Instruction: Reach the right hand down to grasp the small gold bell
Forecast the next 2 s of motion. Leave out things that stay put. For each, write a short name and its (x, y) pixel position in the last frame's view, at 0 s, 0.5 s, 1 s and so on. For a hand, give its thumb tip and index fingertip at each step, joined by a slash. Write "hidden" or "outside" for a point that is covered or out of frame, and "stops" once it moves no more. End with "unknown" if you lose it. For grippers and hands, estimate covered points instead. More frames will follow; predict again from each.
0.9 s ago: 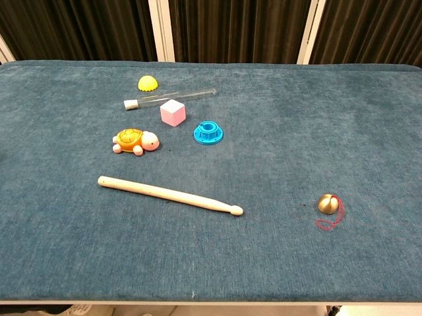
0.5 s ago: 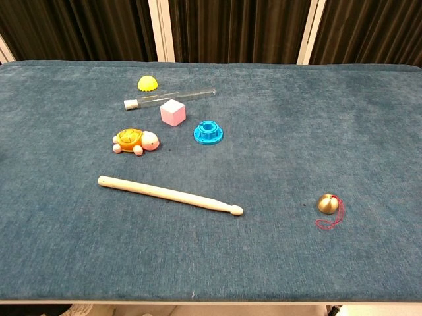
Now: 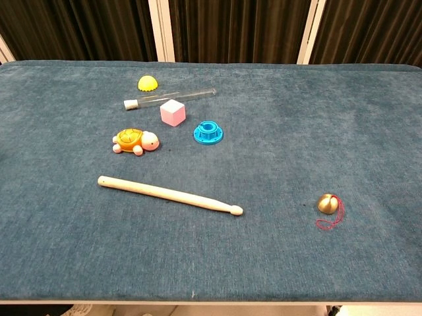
right robot hand: outside (373, 187)/(336, 146) (336, 213)/(306, 183) (337, 214)/(316, 192) (330, 215)/(320, 199)

